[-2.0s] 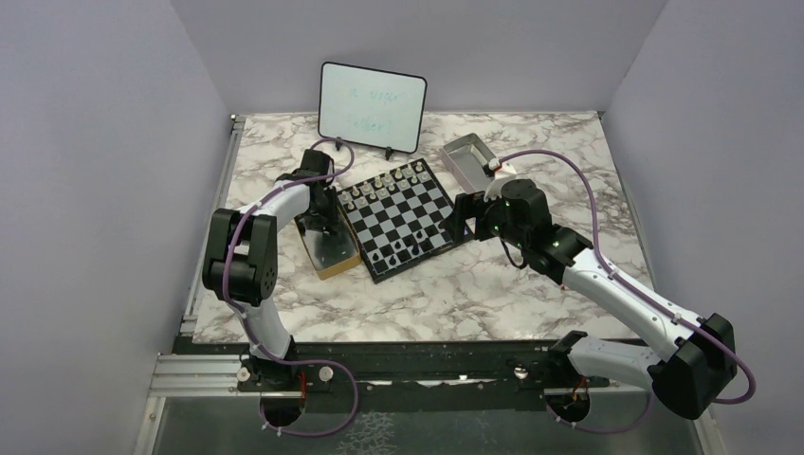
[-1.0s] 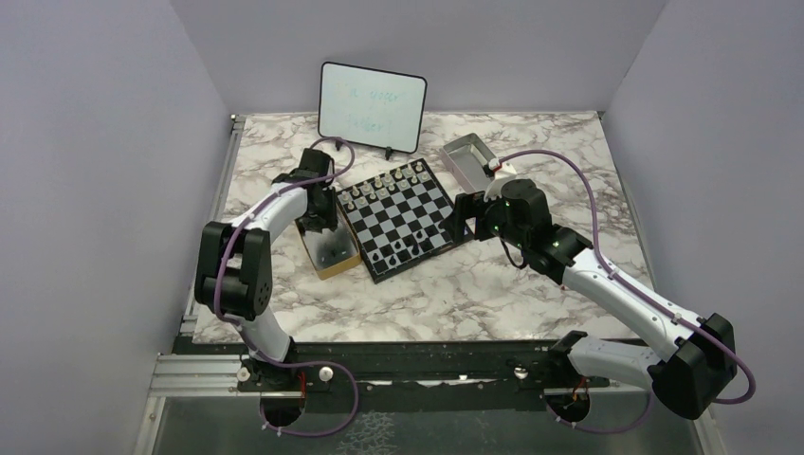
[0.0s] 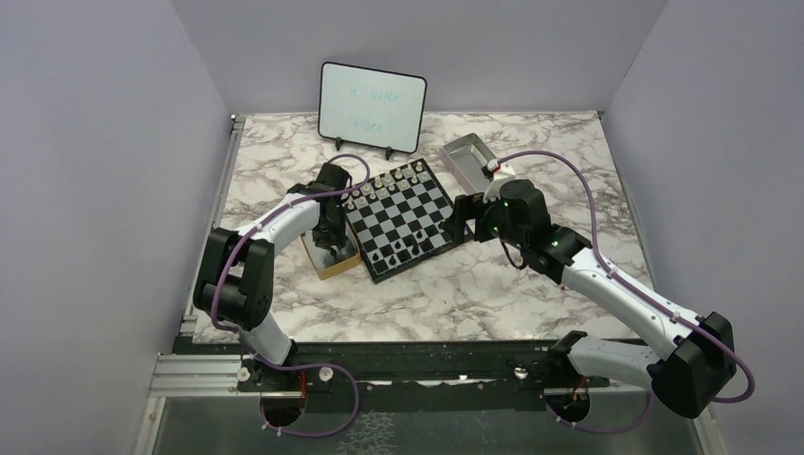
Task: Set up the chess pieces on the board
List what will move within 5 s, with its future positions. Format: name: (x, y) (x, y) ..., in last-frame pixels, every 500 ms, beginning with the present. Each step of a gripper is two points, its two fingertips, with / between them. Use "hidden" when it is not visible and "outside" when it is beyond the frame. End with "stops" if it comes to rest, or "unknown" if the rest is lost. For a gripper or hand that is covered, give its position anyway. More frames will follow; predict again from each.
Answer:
robot's left gripper: (332, 248)/(339, 248) (327, 246)/(338, 246) (325, 246)/(336, 246) (324, 245)/(332, 245) (324, 247)/(330, 247) (327, 246)/(329, 246) (325, 234)/(327, 234) (350, 199)/(351, 199) (407, 181)/(409, 181) (442, 193)/(444, 194) (449, 206)/(453, 207)
robot's right gripper: (444, 224)/(476, 215) (444, 224)/(476, 215) (443, 225)/(476, 216) (443, 225)/(476, 216) (443, 225)/(476, 216) (443, 225)/(476, 216) (443, 225)/(476, 216) (445, 226)/(478, 217) (457, 223)/(490, 214) (472, 220)/(506, 212) (477, 220)/(512, 212)

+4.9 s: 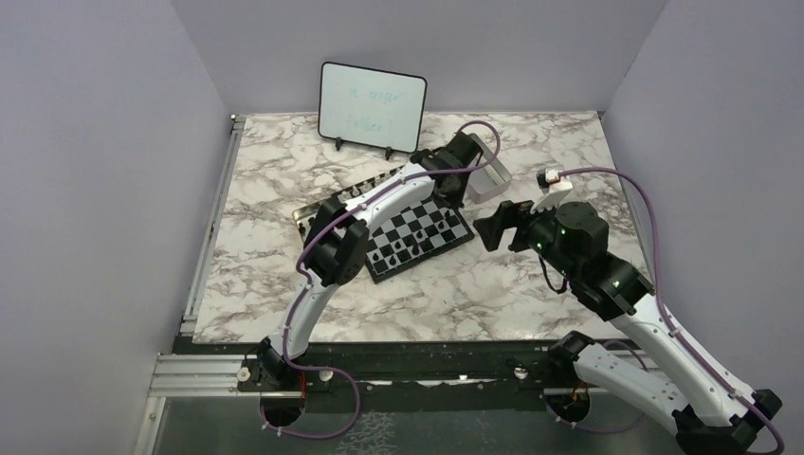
robot's left gripper: (450, 206)/(453, 207) (438, 200)/(450, 203) (361, 174)/(386, 172) (334, 215)/(369, 219) (327, 219)/(362, 225) stops
robot's right gripper: (476, 220)/(511, 213) (471, 226)/(506, 219) (453, 224)/(487, 219) (442, 216)/(460, 213) (439, 206)/(448, 205) (441, 204)/(450, 203) (445, 206)/(449, 206) stops

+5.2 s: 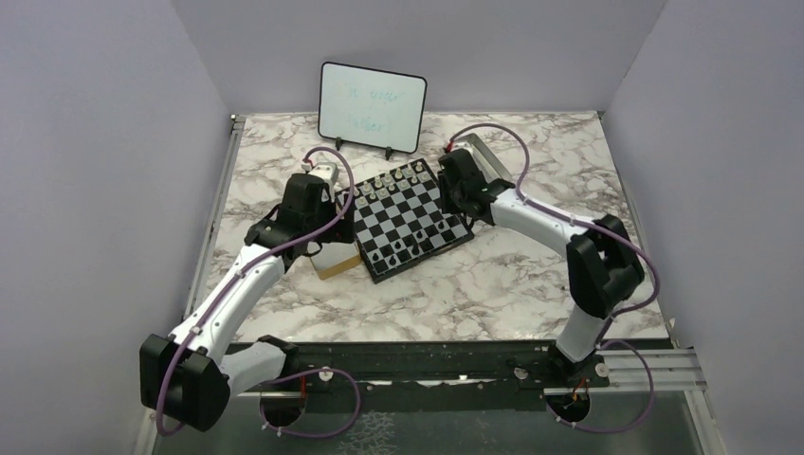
black chess piece: hidden hidden (314, 224) (314, 224) (314, 224) (315, 225) (314, 223) (355, 234) (384, 250) (390, 254) (392, 245)
robot's left gripper: (318, 224)/(353, 227) (315, 216)/(326, 215) (315, 219)/(321, 218) (312, 222)/(318, 220) (313, 224)/(319, 223) (317, 225)/(319, 225) (323, 218)/(325, 218) (361, 233)/(363, 233) (391, 256)/(393, 256) (393, 262)/(394, 262) (384, 241)/(398, 243)
robot's right gripper: (444, 203)/(456, 201) (445, 197)/(463, 193) (445, 197)/(462, 193) (446, 193)/(464, 189) (447, 194)/(464, 189) (447, 195)/(464, 190) (432, 214)/(446, 205) (405, 253)/(405, 227) (392, 271)/(386, 246) (390, 263)/(389, 256) (391, 259)/(391, 251)

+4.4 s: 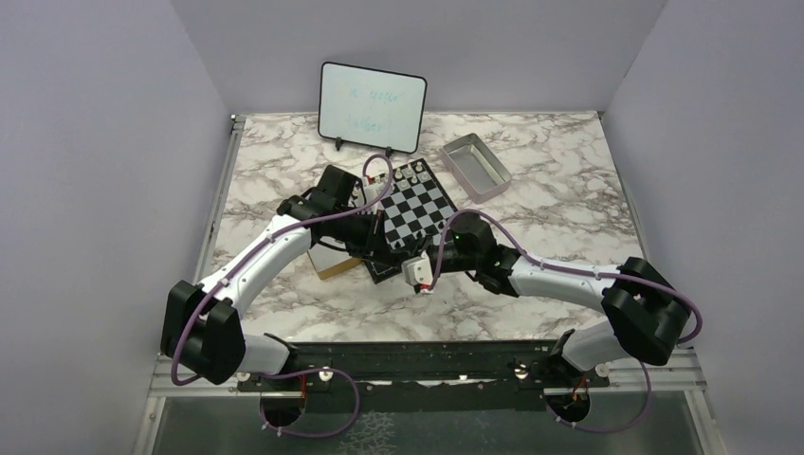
black chess piece: (389, 255) (392, 247) (394, 238) (396, 231) (396, 231) (396, 231) (393, 228) hidden hidden hidden (437, 233)
robot's left gripper: (393, 262)/(394, 263) (386, 245)/(399, 247) (382, 233)/(392, 233) (386, 224)/(393, 224) (388, 223)/(393, 223) (389, 226)/(394, 225) (391, 226)/(392, 226) (389, 214)/(390, 214) (412, 227)/(413, 227) (442, 223)/(443, 224) (438, 232)/(439, 233)
robot's right gripper: (390, 264)/(388, 256) (392, 265)/(392, 257) (388, 239)/(391, 233) (389, 234)/(392, 228) (388, 234)/(392, 228) (390, 230)/(394, 224) (388, 234)/(396, 223) (405, 217)/(427, 204) (486, 186)/(510, 190) (499, 192)/(522, 198) (503, 196)/(525, 203)

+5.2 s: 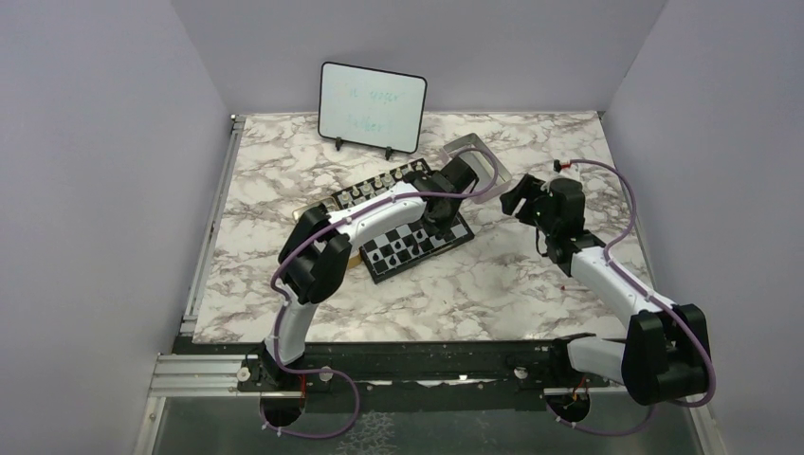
robot's left gripper: (438, 232)/(439, 233) (436, 236)/(438, 236) (436, 235)/(438, 236) (433, 233)/(442, 238) (416, 200)/(427, 204) (334, 205)/(343, 205) (308, 211)/(316, 210) (301, 219)/(309, 219) (299, 217)/(306, 216) (301, 220)/(307, 220) (306, 220)/(312, 220)
robot's right gripper: (504, 196)/(526, 203) (504, 196)/(526, 203) (504, 197)/(526, 204) (499, 199)/(520, 205) (488, 206)/(507, 211) stops

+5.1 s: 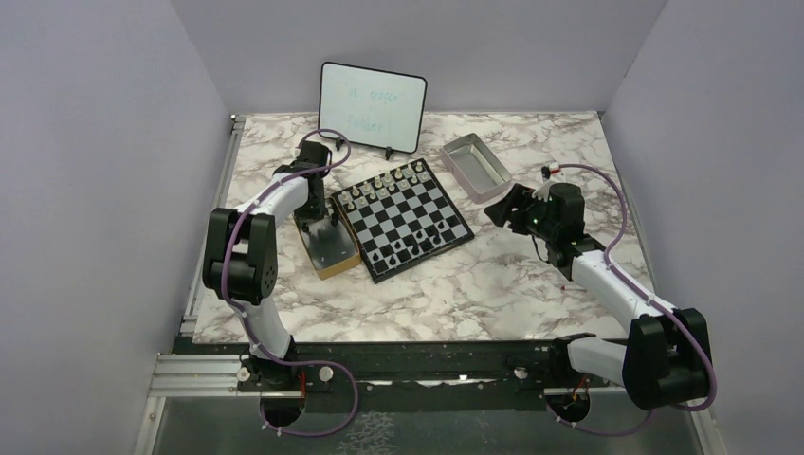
black chess piece: (305, 227) (306, 227) (307, 227) (308, 227) (310, 226) (315, 225) (323, 217) hidden hidden hidden (382, 256)
robot's left gripper: (306, 219)/(312, 219) (304, 219)/(311, 219) (300, 218)/(308, 217) (302, 219)/(307, 219) (305, 221)/(308, 221) (311, 222)/(312, 222) (322, 213)/(324, 212) (372, 229)/(374, 229) (382, 251)/(383, 251) stops

